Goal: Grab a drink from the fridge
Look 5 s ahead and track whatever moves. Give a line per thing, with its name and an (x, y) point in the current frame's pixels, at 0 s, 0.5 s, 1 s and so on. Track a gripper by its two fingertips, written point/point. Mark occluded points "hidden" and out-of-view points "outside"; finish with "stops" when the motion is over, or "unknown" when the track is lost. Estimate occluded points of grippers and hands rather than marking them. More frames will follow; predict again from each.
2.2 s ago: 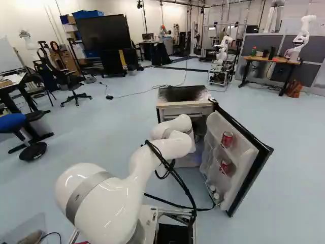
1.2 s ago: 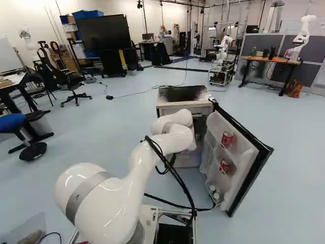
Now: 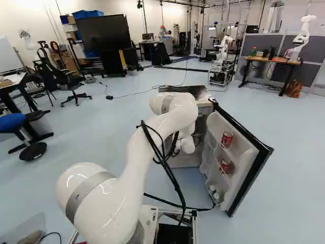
robot's right gripper: (184, 125)/(189, 125) (182, 126)/(187, 126) (180, 126)/(185, 127) (177, 128)/(183, 128) (175, 128)/(180, 129) (172, 128)/(179, 128) (172, 124)/(179, 125) (172, 120)/(178, 121) (171, 117)/(178, 117) (171, 112)/(178, 112) (171, 107)/(178, 107)

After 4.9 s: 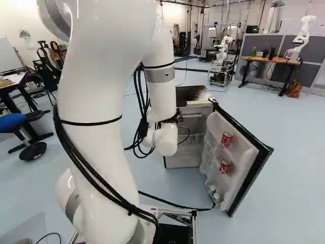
robot's right gripper: (171, 108)/(178, 108) (171, 102)/(178, 102) (171, 98)/(178, 97) (172, 98)/(179, 98) (173, 97)/(180, 96) (174, 97)/(181, 96) (175, 96)/(182, 95) (176, 94)/(182, 94) (177, 93)/(183, 92) (180, 92)/(186, 91) (183, 91)/(189, 90)

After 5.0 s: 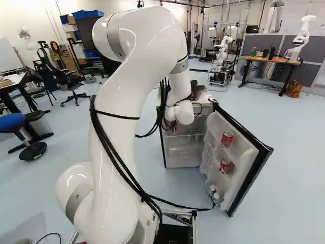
robot's right gripper: (183, 91)/(189, 90) (180, 92)/(192, 90) (177, 92)/(195, 89) (178, 90)/(197, 87) (189, 89)/(210, 88) (205, 89)/(229, 91) (223, 91)/(248, 97) (236, 94)/(261, 104) (243, 97)/(268, 108) (248, 98)/(271, 111) (248, 102)/(271, 115)

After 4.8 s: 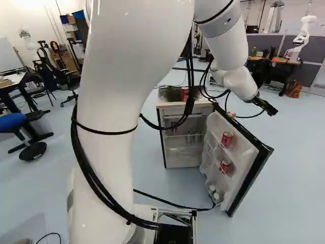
black mini fridge door: (234, 158) (234, 158) (234, 158) (234, 158) (234, 158) (234, 158) (234, 158) (234, 158) (232, 158) (227, 159) (218, 160)
robot's right gripper: (248, 101)/(271, 114) (248, 104)/(271, 117) (247, 106)/(269, 120) (247, 108)/(269, 123) (245, 113)/(266, 128) (243, 119)/(263, 134) (242, 123)/(261, 139) (241, 127)/(259, 143) (241, 129)/(261, 146) (240, 133)/(261, 150) (235, 137)/(257, 154)

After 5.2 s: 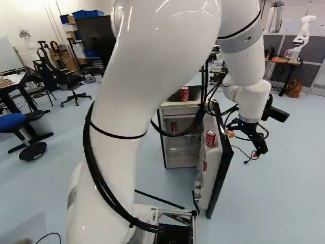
black mini fridge door: (214, 160) (206, 160) (201, 159) (198, 158) (195, 156) (194, 155) (194, 153) (192, 150) (191, 146) (189, 144) (188, 142)
robot's right gripper: (233, 138)/(255, 156) (226, 141)/(249, 160) (219, 144)/(241, 162) (212, 146)/(234, 164) (205, 147)/(227, 165) (197, 148)/(219, 165) (187, 146)/(209, 161) (179, 140)/(202, 150) (173, 132)/(195, 137) (165, 128)/(187, 131) (161, 124)/(182, 126)

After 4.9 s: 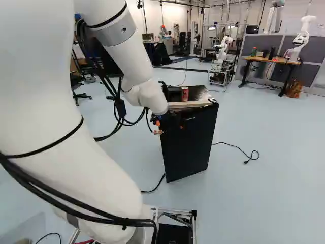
robot's right gripper: (161, 125)/(182, 127) (161, 127)/(182, 129) (163, 127)/(182, 129) (164, 123)/(183, 125) (164, 123)/(183, 124) (164, 122)/(183, 124) (164, 121)/(183, 123) stops

